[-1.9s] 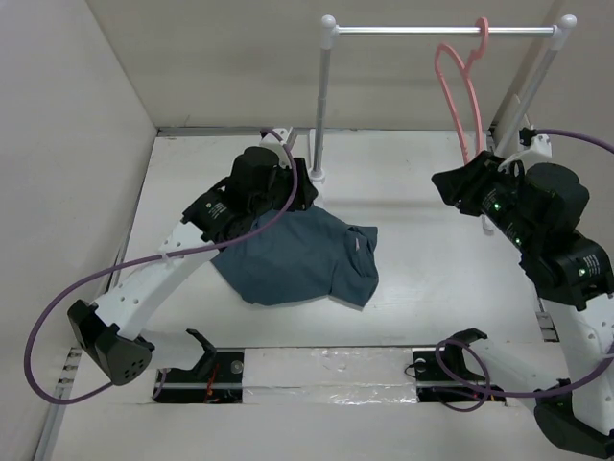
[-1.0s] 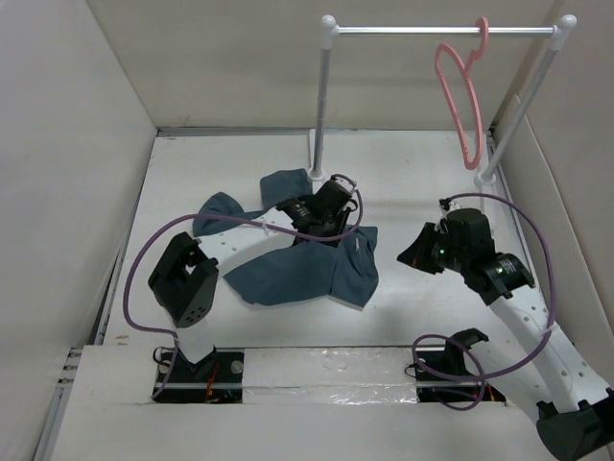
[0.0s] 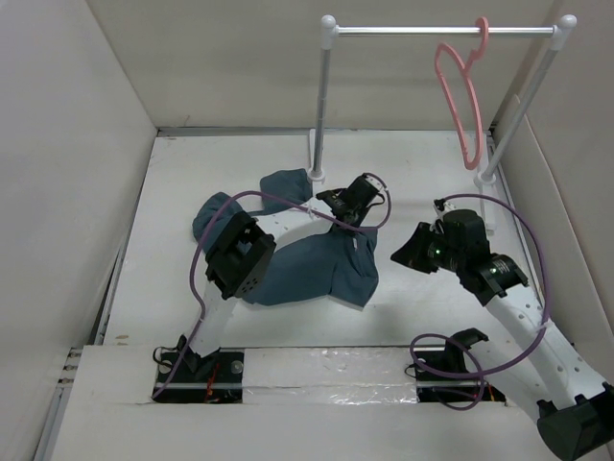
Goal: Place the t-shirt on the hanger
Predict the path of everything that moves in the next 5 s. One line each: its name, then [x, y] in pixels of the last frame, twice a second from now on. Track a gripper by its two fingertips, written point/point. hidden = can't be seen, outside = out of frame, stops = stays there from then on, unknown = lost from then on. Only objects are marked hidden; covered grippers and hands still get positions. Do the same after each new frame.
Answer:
pink plastic hanger: [463, 94] [463, 93] [463, 94] [462, 93] [463, 94] [462, 92] [463, 94] [462, 92] [465, 92] [469, 81] [472, 75]
robot's left gripper: [342, 224]/[349, 228] [348, 214]/[351, 216] [335, 216]/[338, 217] [333, 217]/[336, 218] [329, 215]/[332, 216] [338, 223]/[341, 224] [346, 224]/[349, 225] [347, 222]/[350, 223] [348, 221]/[351, 222] [348, 221]/[351, 222] [353, 214]/[355, 215]
robot's right gripper: [391, 257]/[392, 257] [377, 266]/[388, 270] [353, 241]/[366, 244] [332, 235]/[338, 235] [344, 198]/[344, 198] [349, 233]/[368, 234] [408, 140]/[408, 140] [476, 66]/[500, 76] [469, 93]/[481, 98] [470, 96]/[470, 96] [474, 88]/[474, 88]

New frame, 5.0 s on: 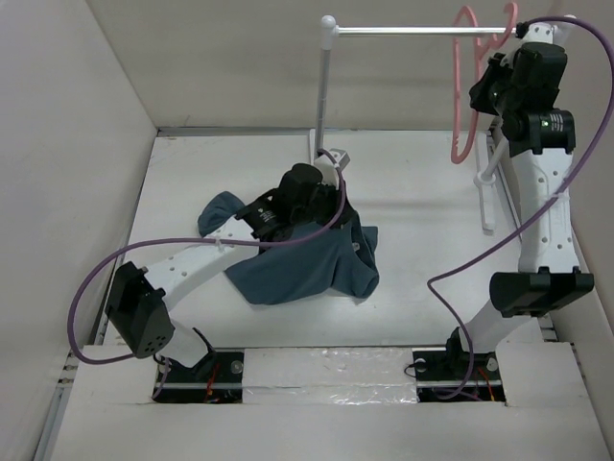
dark teal t-shirt: [291, 246] [293, 244] [292, 240] [291, 240] [291, 240] [283, 222] [289, 216] [298, 178] [302, 174] [311, 182] [311, 184]
pink plastic hanger: [472, 75] [426, 138] [404, 237] [396, 248] [382, 243] [340, 229] [332, 192] [321, 144] [325, 145] [332, 152] [330, 153]
robot's left gripper: [354, 213]/[356, 214] [350, 202]/[352, 203] [332, 189]/[335, 189] [330, 188]/[333, 188] [334, 191]/[337, 191] [332, 157]/[335, 158] [327, 156]/[330, 157] [319, 146]/[321, 147] [311, 135]/[331, 139] [295, 88]/[321, 78] [313, 109]/[340, 95]
robot's right gripper: [473, 89]/[473, 89] [432, 149]/[432, 149] [418, 248]/[418, 248] [409, 264]/[409, 264] [393, 255]/[393, 255] [346, 241]/[346, 241] [338, 206]/[338, 206] [332, 158]/[332, 158] [336, 163]/[336, 163] [344, 172]/[344, 172] [343, 174]/[343, 174]

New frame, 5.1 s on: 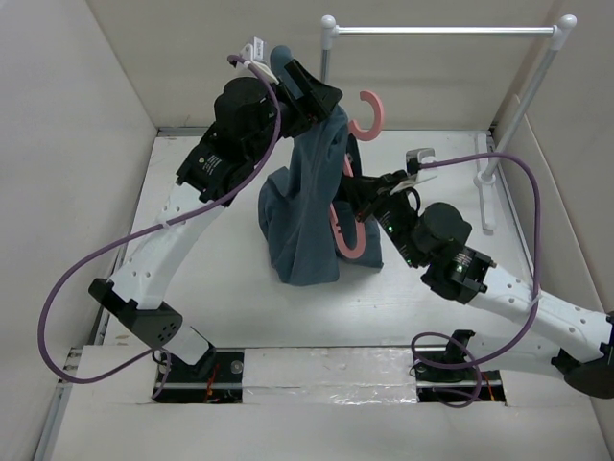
dark teal t-shirt: [311, 184] [307, 181] [306, 181] [311, 187] [311, 187] [310, 185] [311, 182] [316, 197] [319, 233] [317, 248] [317, 248]
pink plastic hanger: [330, 154] [319, 141] [316, 144] [320, 153] [318, 152] [320, 145] [321, 131] [324, 147] [321, 192] [315, 215] [318, 214]
robot's left gripper: [312, 107]/[340, 92] [319, 106]/[337, 94] [322, 109]/[327, 104] [330, 119]/[335, 115] [328, 120]/[333, 115] [326, 108]/[330, 103] [325, 89]/[329, 84] [323, 69]/[327, 65] [321, 153]/[324, 149] [317, 177]/[320, 173] [321, 177]/[325, 173]
robot's right gripper: [342, 174]/[342, 174] [327, 160]/[327, 160] [322, 169]/[323, 168] [367, 190]/[367, 190] [340, 220]/[353, 215] [338, 238]/[338, 238] [352, 272]/[352, 272] [358, 290]/[358, 290] [344, 276]/[350, 274] [338, 264]/[338, 264] [323, 255]/[329, 253]

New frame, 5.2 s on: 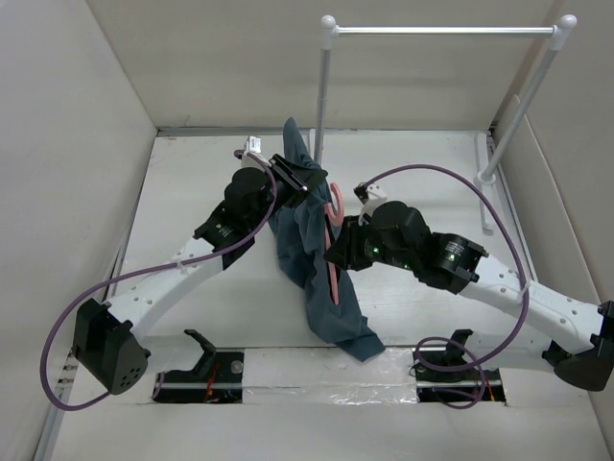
dark teal t-shirt: [317, 248] [316, 247] [316, 245] [315, 246] [315, 247] [315, 242] [315, 238] [315, 235] [315, 230] stops
pink plastic hanger: [319, 213] [327, 212] [336, 215] [337, 218] [338, 220] [339, 214] [340, 208] [337, 203] [337, 197] stops
robot's left gripper: [322, 176]/[325, 171] [323, 175]/[327, 171] [273, 131]/[294, 113] [278, 139]/[300, 122] [288, 122]/[290, 121] [262, 103]/[264, 101] [263, 120]/[284, 105] [298, 153]/[323, 143] [330, 173]/[354, 165] [342, 168]/[347, 166] [341, 166]/[347, 164]
robot's right gripper: [325, 254]/[329, 253] [331, 254]/[331, 254] [341, 257]/[341, 257] [340, 262]/[340, 262] [341, 263]/[341, 263] [351, 267]/[351, 267] [339, 245]/[339, 245] [334, 233]/[334, 233] [332, 234]/[332, 234] [326, 234]/[332, 233] [354, 267]/[354, 267]

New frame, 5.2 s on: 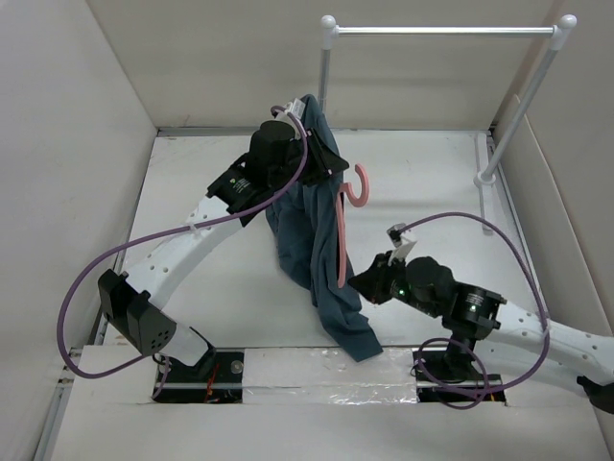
dark teal t-shirt: [315, 229] [315, 226] [315, 224] [317, 229] [320, 235] [318, 250] [317, 262] stops
pink plastic hanger: [337, 192] [337, 188] [338, 184] [339, 190] [341, 197] [335, 218] [330, 237] [331, 235] [333, 234] [338, 237] [344, 238]
robot's left gripper: [341, 165]/[347, 163] [343, 163]/[348, 160] [345, 157]/[349, 154] [337, 129]/[342, 126] [343, 166]/[348, 164] [336, 213]/[340, 210] [338, 218]/[342, 214] [338, 217]/[342, 213] [338, 213]/[343, 209] [296, 174]/[317, 158] [289, 179]/[304, 171]
robot's right gripper: [348, 279]/[349, 279] [331, 291]/[345, 284] [338, 284]/[338, 284] [356, 284]/[356, 284] [342, 265]/[342, 265] [339, 286]/[349, 282] [337, 269]/[339, 269] [335, 268]/[340, 267] [339, 265]/[339, 265] [346, 267]/[346, 267] [347, 268]/[347, 268]

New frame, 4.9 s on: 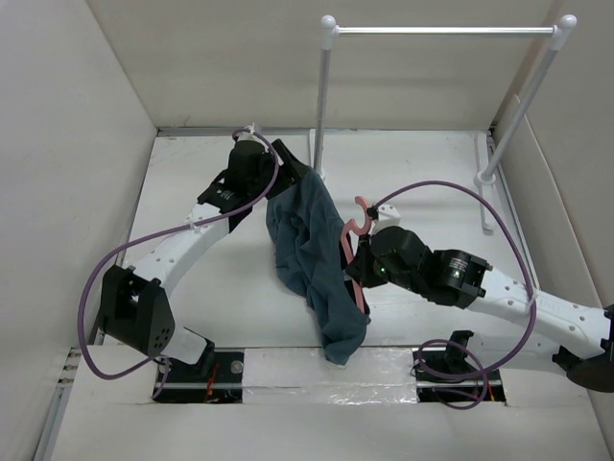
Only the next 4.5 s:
dark teal t-shirt: [316, 261] [317, 258] [318, 257] [323, 253] [346, 238] [369, 229] [390, 211] [422, 172] [444, 159] [444, 156]
pink plastic hanger: [343, 239] [346, 233] [347, 232] [353, 223] [375, 183] [401, 153] [462, 135] [491, 91] [519, 73] [511, 87]
robot's left gripper: [289, 180]/[307, 169] [279, 175]/[297, 171] [295, 166]/[300, 166] [285, 149]/[288, 149] [283, 111]/[285, 110] [291, 125]/[302, 122] [283, 166]/[286, 165] [272, 211]/[294, 218] [277, 219]/[299, 228] [285, 220]/[306, 227]
robot's right gripper: [348, 268]/[348, 268] [350, 261]/[350, 261] [350, 262]/[350, 262] [356, 261]/[356, 261] [378, 203]/[378, 203] [417, 177]/[417, 177] [465, 143]/[465, 143] [485, 94]/[485, 94] [511, 84]/[511, 84] [497, 96]/[497, 96]

